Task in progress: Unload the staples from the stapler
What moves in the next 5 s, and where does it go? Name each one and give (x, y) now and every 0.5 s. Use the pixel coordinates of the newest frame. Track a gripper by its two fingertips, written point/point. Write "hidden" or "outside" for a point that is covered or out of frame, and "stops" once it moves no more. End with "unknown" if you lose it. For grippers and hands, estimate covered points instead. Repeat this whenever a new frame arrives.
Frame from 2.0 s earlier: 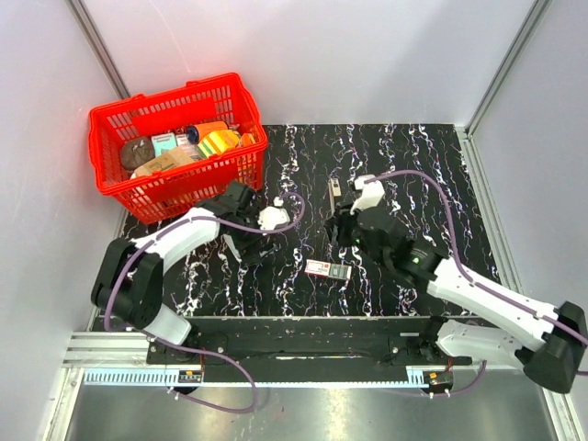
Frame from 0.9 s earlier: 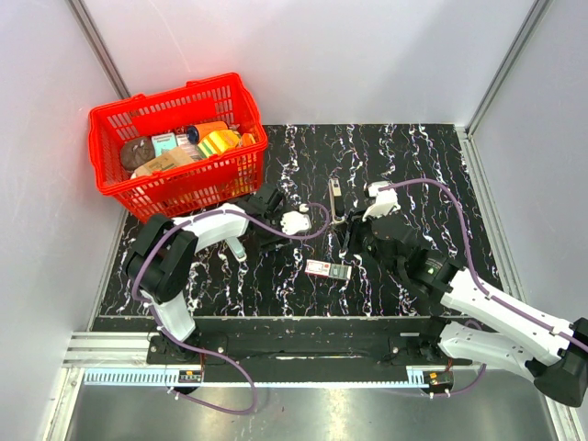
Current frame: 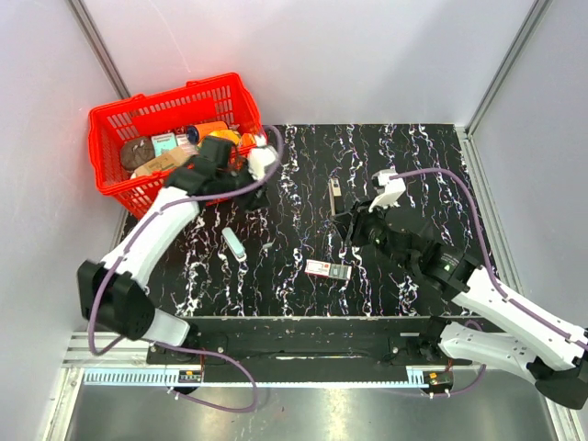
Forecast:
small metal staple strip: (267, 245) (267, 245) (267, 245) (267, 245) hidden hidden hidden hidden hidden (281, 218) (292, 206)
robot's left gripper: (266, 198)/(270, 204) (263, 195)/(274, 212) (244, 203)/(262, 222) (257, 227)/(268, 244) (261, 238)/(270, 253) (267, 242)/(273, 252) (271, 244)/(274, 250) (272, 246)/(273, 247) (272, 246)/(272, 247) (288, 191)/(288, 191) (305, 189)/(305, 189)
robot's right gripper: (332, 217)/(341, 215) (316, 216)/(327, 212) (318, 228)/(346, 222) (321, 233)/(350, 227) (322, 232)/(348, 227) (321, 233)/(345, 229) (321, 233)/(344, 229) (321, 233)/(344, 229) (322, 232)/(345, 228) (325, 224)/(349, 219) (305, 213)/(327, 205)

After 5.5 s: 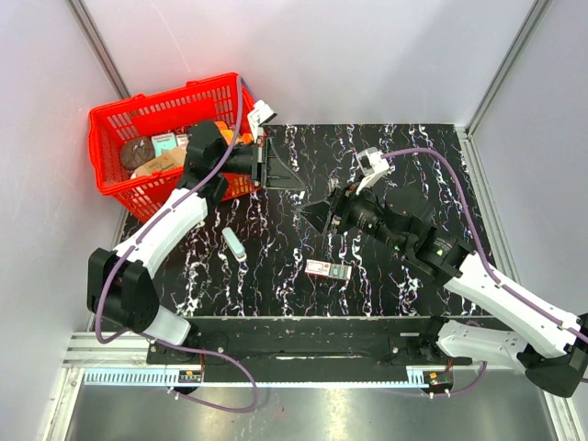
small metal staple strip: (302, 194) (299, 198) (298, 199) (298, 199) (302, 211) (306, 220) hidden hidden hidden hidden hidden
robot's left gripper: (306, 184)/(306, 184) (302, 189)/(302, 189) (300, 190)/(300, 190) (301, 191)/(300, 191) (300, 188)/(298, 189) (292, 164)/(295, 167) (278, 218)/(288, 228) (278, 228)/(286, 240) stops
robot's right gripper: (298, 207)/(317, 199) (294, 205)/(306, 198) (292, 203)/(301, 197) (292, 201)/(298, 198) (295, 201)/(297, 200) (314, 230)/(317, 229) (343, 268)/(346, 269) (344, 276)/(347, 276) stops

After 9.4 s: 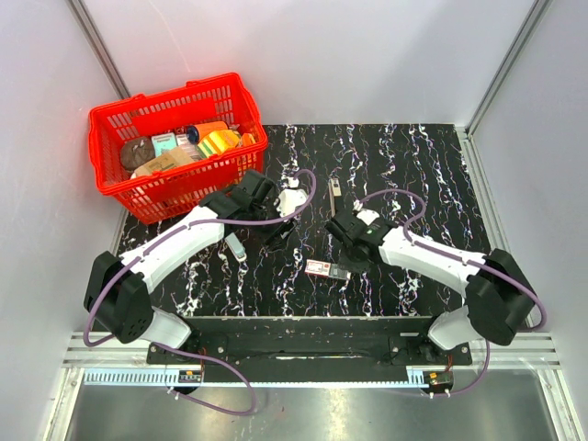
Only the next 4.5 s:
red and white staple box: (328, 269) (328, 269) (328, 269) (323, 268) (318, 267) (312, 265) (306, 264) (302, 267) stops
robot's left gripper: (278, 234)/(286, 247) (286, 244)/(292, 257) (295, 253)/(299, 266) (299, 253)/(303, 266) (300, 253)/(303, 265) (299, 252)/(302, 265) (290, 251)/(293, 263) (286, 254)/(292, 272) (294, 223)/(305, 248) (277, 213)/(293, 238)
robot's right gripper: (345, 267)/(350, 269) (361, 271)/(365, 273) (352, 276)/(355, 278) (345, 273)/(347, 274) (335, 270)/(337, 271) (330, 269)/(332, 270) (318, 268)/(319, 269) (316, 264)/(324, 269) (325, 266)/(344, 272) (332, 252)/(358, 257)

